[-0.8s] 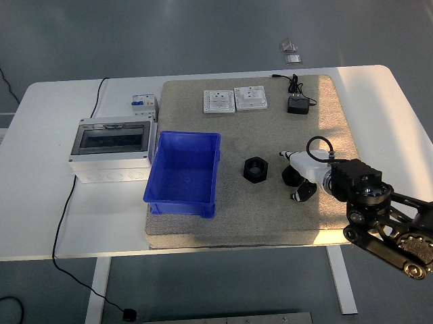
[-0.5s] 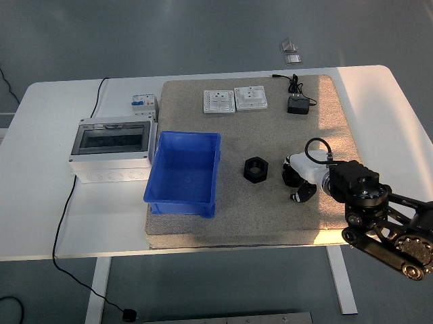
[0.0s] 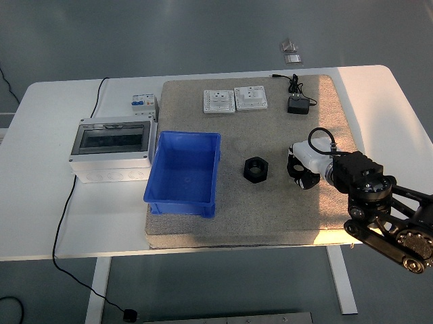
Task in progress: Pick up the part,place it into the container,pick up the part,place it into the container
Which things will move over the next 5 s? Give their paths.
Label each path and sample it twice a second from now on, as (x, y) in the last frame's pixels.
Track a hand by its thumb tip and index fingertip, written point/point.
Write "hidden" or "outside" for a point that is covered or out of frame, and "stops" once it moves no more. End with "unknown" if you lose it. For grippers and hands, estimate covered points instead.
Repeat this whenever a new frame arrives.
small black hex nut: (298, 167) (202, 149) (180, 170) (193, 178) (204, 181) stops
large black hex nut: (256, 169) (256, 169) hidden hidden (256, 169) (256, 169) (256, 169) (256, 169) (251, 148) (232, 137) (173, 161)
white and black robot hand: (296, 180)/(290, 160) (206, 165)/(191, 140) (185, 183)/(169, 162) (182, 185)/(161, 159) (187, 165)/(173, 124) (247, 156)/(244, 116) (254, 180)/(247, 136) (252, 188)/(248, 153) (250, 164)/(245, 133) (235, 151)/(226, 124) (181, 177)/(163, 148)

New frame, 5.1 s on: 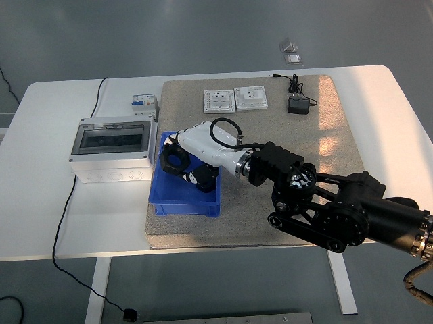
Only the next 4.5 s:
large black hex nut: (175, 159) (194, 130) (181, 159) (189, 182) (200, 191) stops
white and black robot hand: (183, 176)/(165, 146) (194, 146)/(185, 112) (187, 176)/(164, 130) (198, 177)/(170, 139) (204, 136)/(197, 86) (260, 97)/(278, 54) (365, 84)/(392, 63) (329, 116)/(350, 95) (322, 128)/(342, 109) (338, 119)/(366, 89)

